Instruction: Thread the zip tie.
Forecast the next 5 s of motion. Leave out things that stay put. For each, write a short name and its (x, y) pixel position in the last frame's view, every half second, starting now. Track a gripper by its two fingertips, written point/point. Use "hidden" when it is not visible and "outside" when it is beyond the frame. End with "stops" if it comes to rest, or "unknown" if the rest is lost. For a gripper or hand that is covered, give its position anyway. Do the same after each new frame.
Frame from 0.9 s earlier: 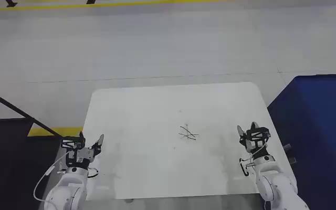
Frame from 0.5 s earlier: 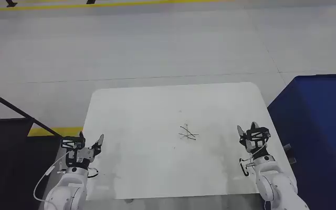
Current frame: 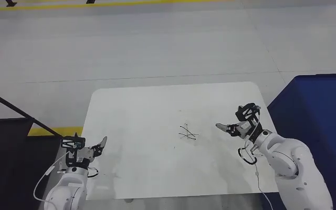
black zip tie: (188, 131) (188, 131) (188, 131) (187, 131) (187, 131) (187, 131) (191, 131) (195, 131) (195, 136) stops
robot's right gripper: (215, 127)/(238, 109) (198, 137)/(213, 110) (188, 128)/(206, 105) (188, 137)/(197, 120) (183, 135)/(186, 128) (182, 133)/(184, 129) (185, 129)/(186, 129) (190, 132)/(190, 132) (191, 124)/(191, 124) (188, 123)/(188, 122) (185, 139)/(190, 120)

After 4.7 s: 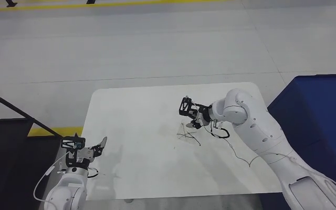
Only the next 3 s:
robot's right gripper: (187, 128)/(190, 117) (185, 136)/(189, 125) (185, 137)/(187, 129) (185, 136)/(187, 131) (184, 136)/(186, 132) (186, 134)/(187, 131) (186, 134)/(186, 134)

